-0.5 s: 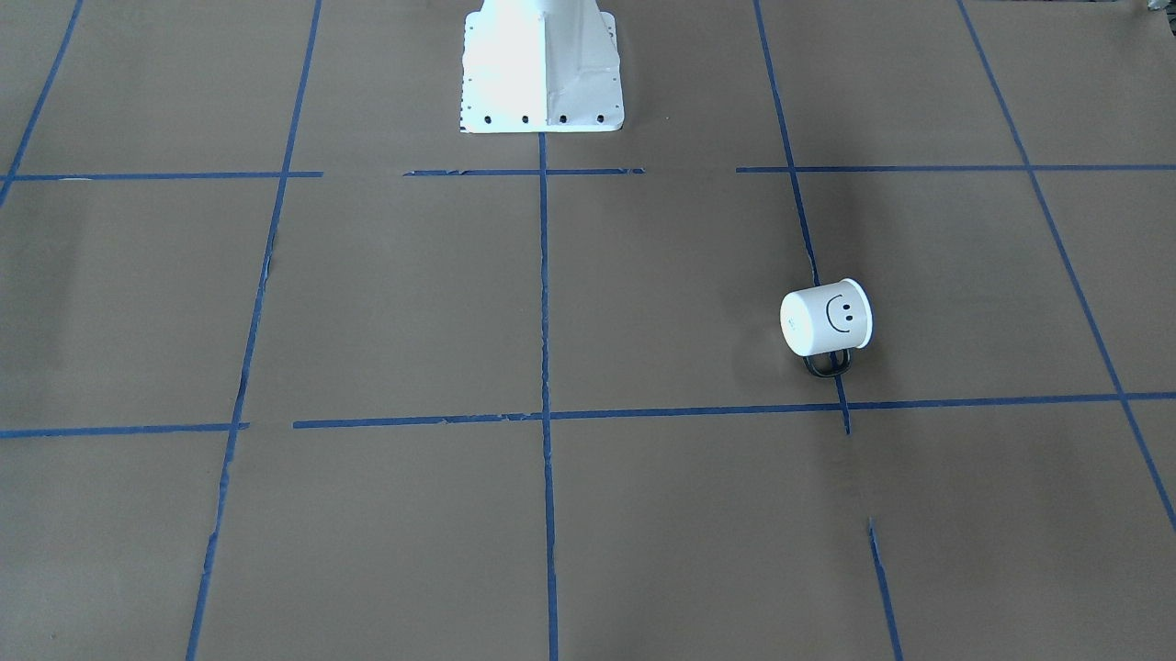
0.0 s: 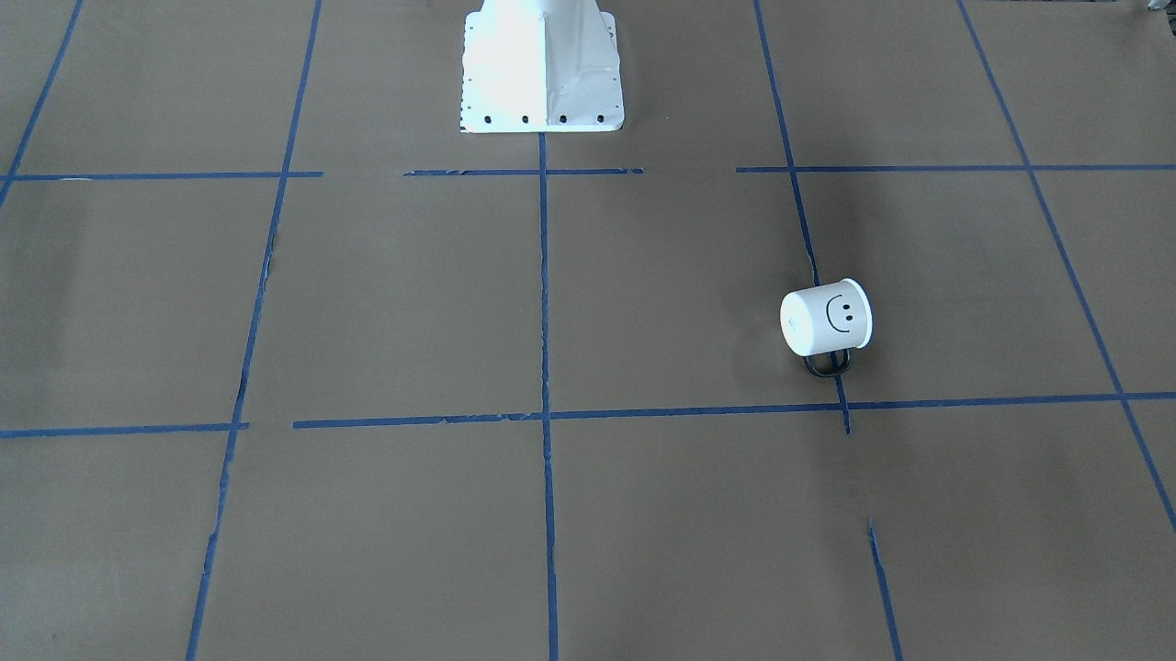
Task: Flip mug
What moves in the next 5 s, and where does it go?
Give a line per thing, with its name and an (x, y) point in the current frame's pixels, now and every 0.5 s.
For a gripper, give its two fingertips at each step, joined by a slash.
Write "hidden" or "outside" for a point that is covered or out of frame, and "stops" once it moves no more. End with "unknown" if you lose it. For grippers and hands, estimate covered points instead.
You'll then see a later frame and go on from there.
white smiley mug with black handle: (827, 321) (827, 321) (827, 321) (827, 321) (827, 321) (823, 322) (815, 329) (804, 340) (769, 341) (697, 327) (626, 313)
robot's left gripper: outside outside (1089, 304)/(1024, 280) (942, 287)/(895, 267) (898, 305)/(866, 283) (851, 316)/(828, 291) (804, 314)/(797, 302) (800, 323)/(799, 321) (746, 315)/(744, 313) (636, 314)/(633, 314) (566, 305)/(562, 307)

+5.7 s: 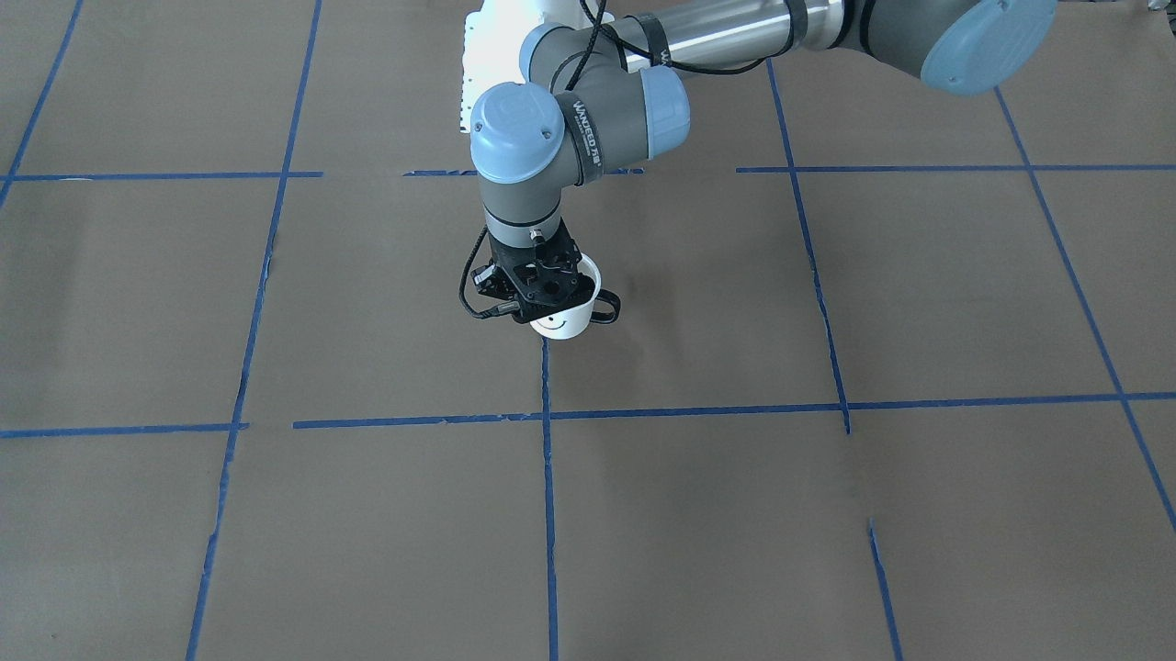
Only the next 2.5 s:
robot's left gripper: (534, 303)/(529, 305) (550, 287)/(506, 300) (643, 252)/(568, 253) (925, 310)/(842, 287) outside/(1150, 267) outside

